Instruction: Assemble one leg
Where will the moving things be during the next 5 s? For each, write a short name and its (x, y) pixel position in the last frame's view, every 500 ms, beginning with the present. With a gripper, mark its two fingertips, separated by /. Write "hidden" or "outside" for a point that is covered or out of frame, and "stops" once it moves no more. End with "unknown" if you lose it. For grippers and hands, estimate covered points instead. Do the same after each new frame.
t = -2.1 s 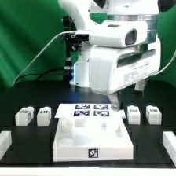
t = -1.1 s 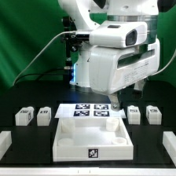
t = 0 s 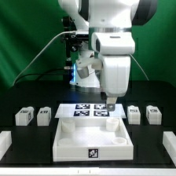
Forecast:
white square tabletop: (93, 139) (93, 139) (93, 139) (93, 139) (98, 140) (122, 149) (135, 152) stops
gripper: (111, 108)/(105, 99) (94, 127)/(92, 117) (94, 126)/(92, 120) (93, 124)/(93, 123) (93, 124)/(93, 123) (122, 131)/(122, 130) (131, 137)/(131, 135) (131, 137)/(130, 136) (132, 143)/(128, 131) (132, 144)/(128, 131) (130, 137)/(129, 125)

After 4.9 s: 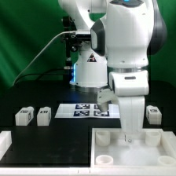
white table leg with tags: (154, 115) (154, 115) (154, 115) (154, 115) (154, 115) (154, 115) (154, 115) (154, 115) (155, 115) (154, 108) (154, 92)
gripper: (130, 141)/(127, 129) (140, 124)/(151, 115) (145, 119)/(166, 113) (144, 117)/(169, 113) (147, 108)/(172, 107) (148, 110)/(173, 109) (146, 113)/(170, 113) (147, 115)/(166, 115) (151, 115)/(162, 115) (151, 115)/(162, 115) (149, 84)/(161, 83)

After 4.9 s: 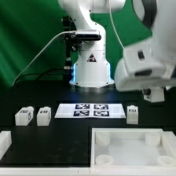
white table leg with tags: (153, 93) (155, 88) (152, 93) (161, 108) (169, 125) (170, 137) (169, 142) stops
gripper: (150, 92)/(162, 90) (150, 84)/(163, 83) (144, 82)/(159, 81) (138, 89)/(153, 88) (162, 114)/outside (159, 125)/(174, 123) (159, 132)/(174, 130) (159, 132)/(174, 131) (150, 134)/outside (149, 134)/outside (151, 131)/outside

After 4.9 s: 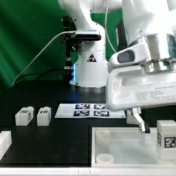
gripper: (149, 134)/outside (151, 135)/outside (149, 137)/outside (158, 134)/(174, 133) (162, 134)/(174, 139) (170, 134)/outside (153, 132)/outside (149, 136)/outside (160, 136)/outside (159, 136)/(174, 138) (158, 136)/(174, 138)

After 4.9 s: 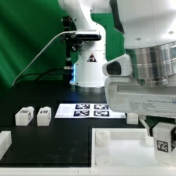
white table leg with tags: (166, 145) (167, 145) (168, 145) (169, 145) (169, 144) (167, 144) (166, 146) (168, 147) (169, 147) (169, 147) (167, 146)
gripper: (158, 136)/(174, 138) (150, 135)/outside (160, 136)/outside (160, 143)/outside (165, 139)/outside (159, 138)/outside (157, 137)/(168, 143) (164, 135)/(164, 142) (161, 131)/outside (152, 134)/outside (150, 137)/outside

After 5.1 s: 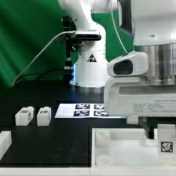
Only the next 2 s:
gripper: (154, 137)/outside (160, 136)/(174, 140) (168, 135)/(169, 141) (169, 132)/(170, 144) (162, 131)/outside

